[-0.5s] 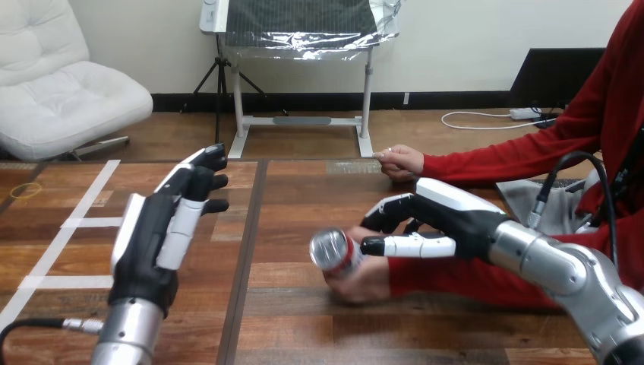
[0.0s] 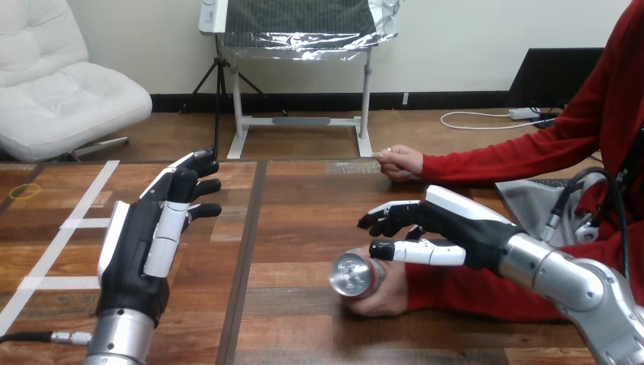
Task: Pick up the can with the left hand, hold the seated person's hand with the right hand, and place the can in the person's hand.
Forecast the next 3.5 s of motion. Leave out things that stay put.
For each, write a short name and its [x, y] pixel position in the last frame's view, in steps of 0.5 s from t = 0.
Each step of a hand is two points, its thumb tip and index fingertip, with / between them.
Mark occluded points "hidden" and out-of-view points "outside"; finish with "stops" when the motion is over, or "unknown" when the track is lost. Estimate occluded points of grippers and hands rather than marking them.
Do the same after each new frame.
red and silver drink can: [358, 276] [365, 265] [372, 254] [376, 251] [379, 248] stops
left robot hand: [185, 172]/[212, 153] [177, 165]/[210, 149] [168, 157]/[208, 144] [170, 155]/[216, 144] [172, 153]/[223, 144] [177, 154]/[231, 146] [186, 162]/[239, 150] [195, 169]/[248, 154]
right robot hand: [371, 249]/[361, 222] [388, 232]/[369, 194] [404, 215]/[376, 166] [426, 207]/[381, 144] [447, 200]/[385, 122] [457, 198]/[384, 114] [450, 204]/[374, 125] [442, 210]/[365, 137]
human hand on the left: [359, 250]/[343, 297] [374, 247]/[347, 283] [389, 244]/[350, 268] [393, 241]/[353, 265] [396, 239]/[356, 261] stops

